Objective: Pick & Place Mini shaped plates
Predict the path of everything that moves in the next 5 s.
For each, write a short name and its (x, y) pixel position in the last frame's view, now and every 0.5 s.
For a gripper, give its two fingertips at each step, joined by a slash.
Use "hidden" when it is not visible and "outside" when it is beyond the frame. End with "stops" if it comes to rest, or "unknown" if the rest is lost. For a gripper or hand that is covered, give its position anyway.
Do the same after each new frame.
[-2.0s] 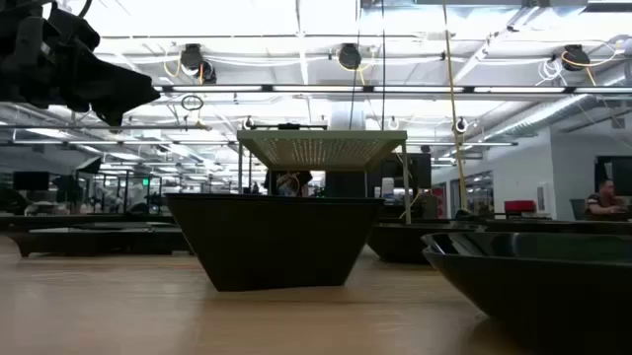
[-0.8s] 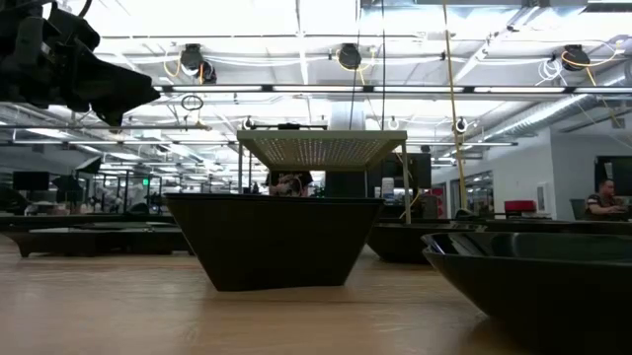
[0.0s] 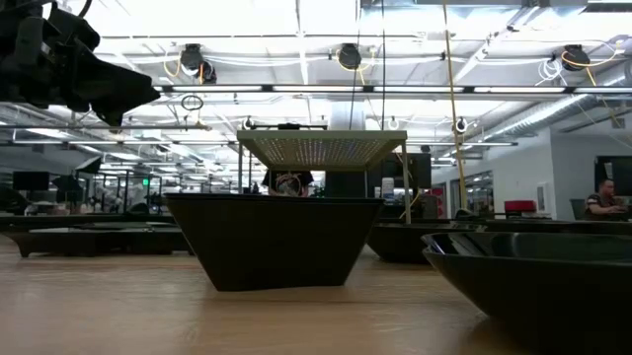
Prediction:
robot's right gripper: outside outside outside outside outside outside outside (505, 71)/(505, 72) (492, 90)/(492, 91) (462, 74)/(469, 84) (508, 168)/(526, 172)

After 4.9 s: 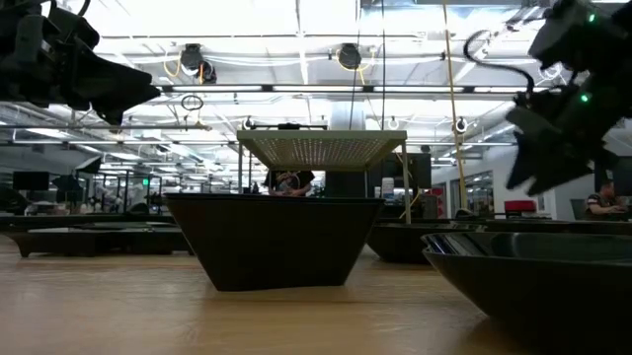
small black plate: (523, 229) (523, 229) (523, 229) (511, 219) (467, 146) (396, 83) hidden hidden hidden hidden hidden
robot's right gripper: (496, 159)/(514, 165) (530, 201)/(546, 205) (527, 206)/(539, 209) (521, 201)/(523, 202) (465, 133)/(465, 133) (423, 44)/(423, 44) (350, 93)/(350, 93) (359, 126)/(359, 126) (357, 118)/(361, 120) (366, 56)/(368, 60) (498, 97)/(498, 100)

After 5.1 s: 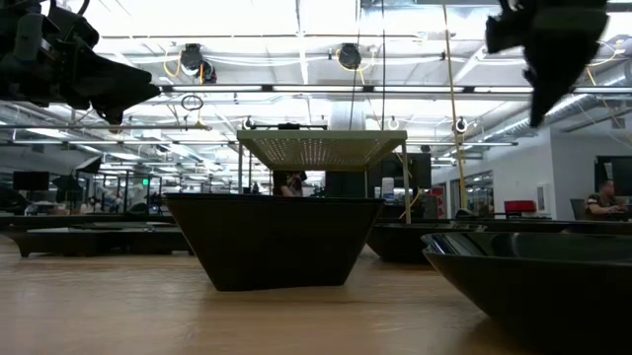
small black curved plate: (598, 232) (603, 224) (606, 221) (606, 227) (606, 232) (606, 232) (606, 232) (606, 232) (606, 232) (604, 230) (581, 187)
robot's right gripper: (518, 104)/(519, 107) (599, 178)/(596, 180) (613, 207)/(610, 209) (607, 199)/(605, 203) (608, 180)/(606, 186) (600, 181)/(600, 186) (593, 193)/(592, 196) (602, 198)/(601, 201) (614, 209)/(612, 211) (609, 207)/(608, 208) (577, 169)/(577, 169)

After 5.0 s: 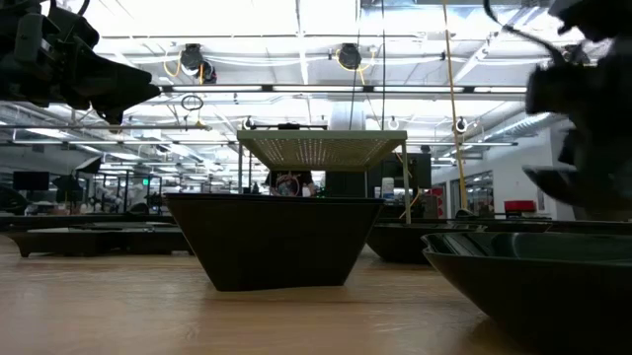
small black curved plate: (581, 187) (479, 126) (377, 65) (353, 113) hidden hidden hidden hidden hidden hidden hidden
robot's right gripper: (577, 169)/(577, 169) (445, 72)/(445, 72) (385, 63)/(385, 64) (359, 105)/(360, 105) (361, 112)/(362, 114) (358, 96)/(360, 101) (395, 72)/(396, 79) (485, 142)/(490, 146) (498, 193)/(504, 200) (502, 208)/(508, 215) (499, 208)/(505, 215)

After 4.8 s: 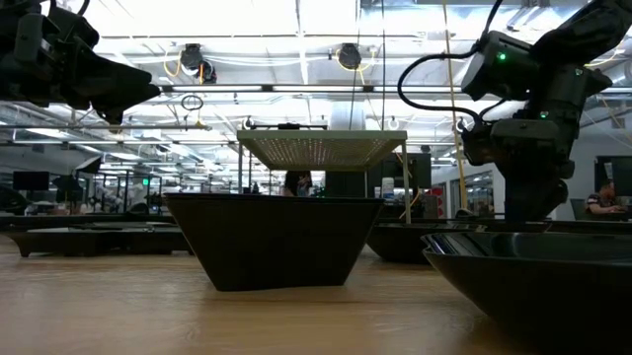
small black curved plate: (502, 231) (502, 231) (502, 231) (502, 231) (502, 231) (502, 231) (502, 231) (502, 231) (502, 231) (486, 188) (408, 93)
robot's right gripper: (499, 208)/(505, 215) (499, 208)/(505, 215) (499, 208)/(504, 215) (498, 208)/(505, 215) (497, 207)/(506, 215) (498, 208)/(506, 215) (499, 210)/(503, 214) (499, 211)/(500, 212) (499, 211)/(499, 211) (485, 180)/(485, 180) (407, 82)/(407, 82)

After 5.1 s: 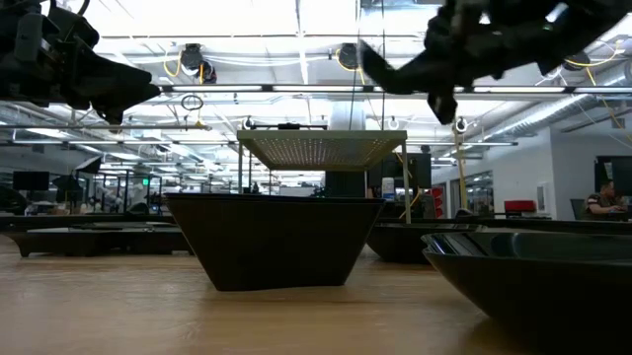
small black curved plate: (389, 72) (356, 98) (346, 116) hidden hidden hidden hidden hidden hidden hidden hidden
robot's right gripper: (395, 72)/(395, 72) (359, 77)/(359, 77) (359, 111)/(359, 111) (361, 110)/(363, 114) (346, 62)/(346, 72) outside outside/(554, 6) outside (591, 36)/(570, 45) (608, 56)/(586, 67) outside/(618, 45)

